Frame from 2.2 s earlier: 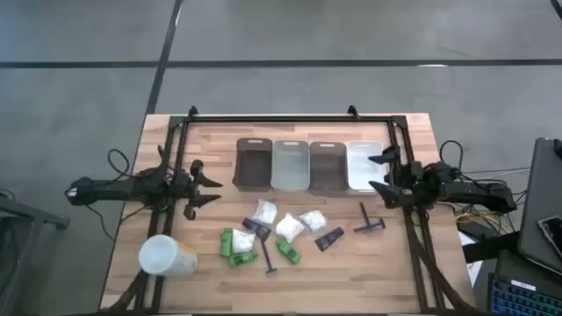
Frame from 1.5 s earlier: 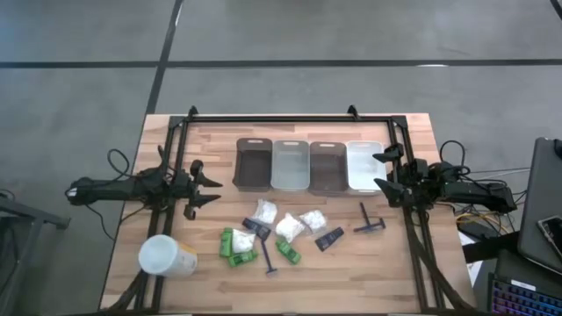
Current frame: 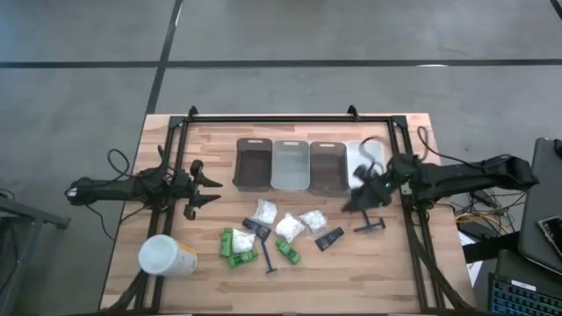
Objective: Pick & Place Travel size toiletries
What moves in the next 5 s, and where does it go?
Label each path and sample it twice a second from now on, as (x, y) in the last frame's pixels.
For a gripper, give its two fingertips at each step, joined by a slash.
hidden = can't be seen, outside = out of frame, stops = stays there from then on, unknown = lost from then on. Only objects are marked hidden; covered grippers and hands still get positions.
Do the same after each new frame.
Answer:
robot's right gripper: (348, 212)/(341, 213) (353, 238)/(357, 239) (348, 244)/(353, 241) (359, 231)/(373, 221) (359, 217)/(375, 209) (361, 216)/(369, 212) (355, 215)/(363, 212) (380, 212)/(395, 210) (377, 178)/(382, 180) (370, 154)/(370, 154) (358, 153)/(358, 153)

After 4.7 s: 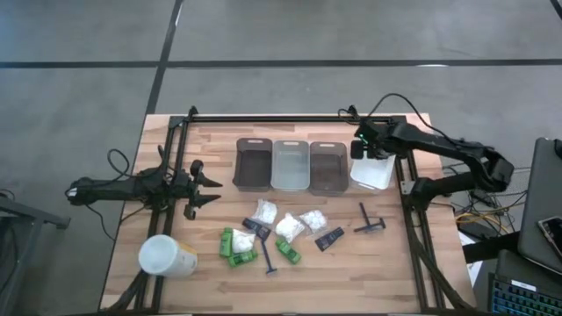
blue razor: (370, 226) (370, 226) (370, 226) hidden hidden hidden hidden hidden hidden hidden (368, 161)
robot's right gripper: (371, 154)/(371, 154) (359, 154)/(359, 154) (357, 155)/(357, 155) (362, 198)/(363, 197) (369, 235)/(369, 222) (360, 239)/(358, 224) (361, 235)/(360, 227) (362, 231)/(362, 230) (361, 228)/(361, 227) (374, 154)/(375, 154) (368, 149)/(369, 149)

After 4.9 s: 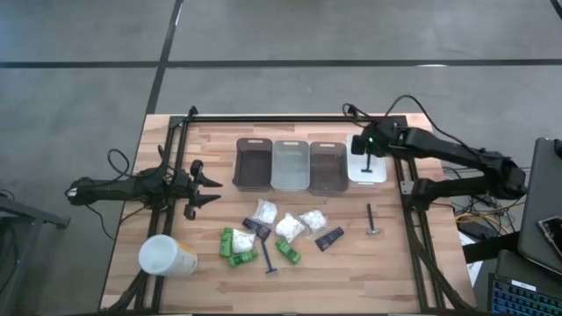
black razor with silver head: (371, 219) (371, 219) (371, 219) (371, 219) (371, 219) (371, 219) (368, 218) (366, 196) (371, 161) (368, 155) (365, 156)
robot's right gripper: (368, 146)/(369, 146) (364, 155)/(372, 155) (359, 165)/(372, 164) (362, 208)/(378, 205) (363, 222)/(378, 221) (368, 222)/(377, 220) (371, 222)/(372, 222) (361, 196)/(362, 195) (367, 158)/(368, 158) stops

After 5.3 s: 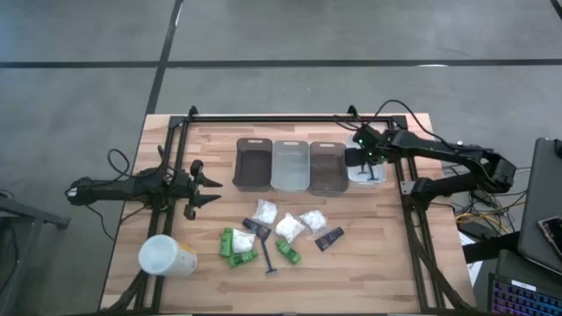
small green bottle: (226, 242) (226, 242) (226, 242) (226, 242) (226, 242) (226, 242) (226, 242) (226, 242) (228, 236) (230, 229) (234, 217)
robot's left gripper: (223, 187)/(222, 197) (223, 187)/(222, 197) (217, 176)/(213, 181) (209, 152)/(207, 153) (220, 180)/(224, 181) (221, 220)/(228, 225) (218, 242)/(234, 248) (220, 245)/(234, 251) (214, 240)/(226, 247) (214, 239)/(223, 245) (232, 220)/(238, 222)
robot's right gripper: (358, 160)/(364, 160) (349, 153)/(362, 152) (346, 155)/(360, 152) stops

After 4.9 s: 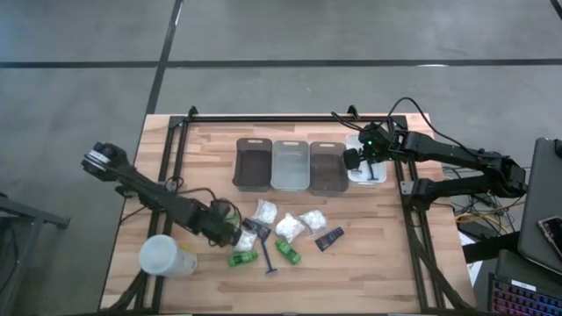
small green bottle: (232, 224) (242, 189) (252, 163) (259, 171) stops
small green bottle: (242, 258) (242, 258) (242, 258) (242, 258) (242, 258) (242, 258) (242, 258) (242, 259) (243, 230) (243, 193) (243, 156)
robot's left gripper: (228, 229)/(234, 232) (244, 176)/(250, 176) (249, 168)/(257, 168) (256, 180)/(264, 187) (241, 239)/(241, 254) (237, 259)/(238, 277) (235, 256)/(237, 273) (239, 259)/(243, 275) (239, 262)/(241, 271) (239, 226)/(243, 231) (243, 164)/(249, 164)

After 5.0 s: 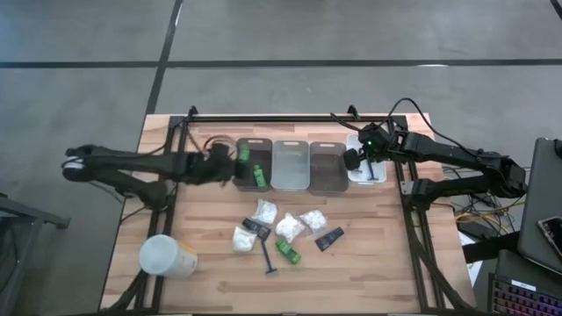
small green bottle: (243, 156) (254, 158) (263, 159) stops
robot's left gripper: (243, 164)/(249, 164) (247, 165)/(257, 165) (250, 170)/(262, 173) (249, 214)/(252, 228) (249, 221)/(251, 238) (240, 222)/(243, 237) (238, 220)/(239, 236) stops
robot's right gripper: (345, 156)/(361, 150) (346, 159)/(362, 153) (346, 158)/(362, 152) (346, 158)/(362, 152) (345, 160)/(361, 155) (340, 188)/(352, 177) (348, 225)/(350, 206) (348, 238)/(341, 218) (344, 239)/(338, 224) (342, 238)/(338, 229) (341, 239)/(335, 228)

